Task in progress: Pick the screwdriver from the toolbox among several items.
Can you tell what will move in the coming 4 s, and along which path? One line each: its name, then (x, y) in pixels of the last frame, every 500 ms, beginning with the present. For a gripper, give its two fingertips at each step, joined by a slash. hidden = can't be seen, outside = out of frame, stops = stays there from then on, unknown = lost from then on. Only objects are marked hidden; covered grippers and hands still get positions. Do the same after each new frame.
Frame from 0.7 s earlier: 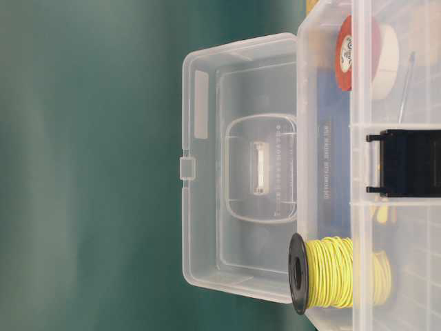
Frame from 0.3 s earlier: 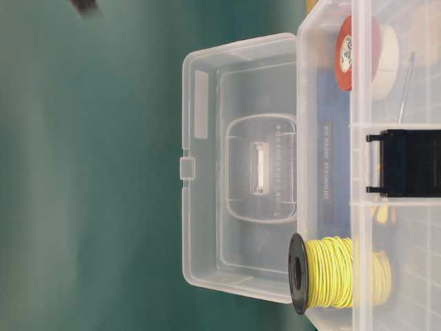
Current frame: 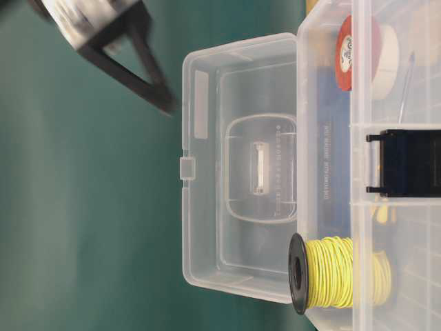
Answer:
yellow and black screwdriver: (398, 148) (398, 149) (399, 149) (399, 150) (292, 135) (338, 199) (436, 276) hidden hidden
black robot gripper: (169, 114)/(175, 105) (245, 141)/(249, 128) (320, 167)/(322, 151) (396, 193)/(396, 174) (289, 174)/(294, 154) outside outside outside (214, 65)/(230, 39)

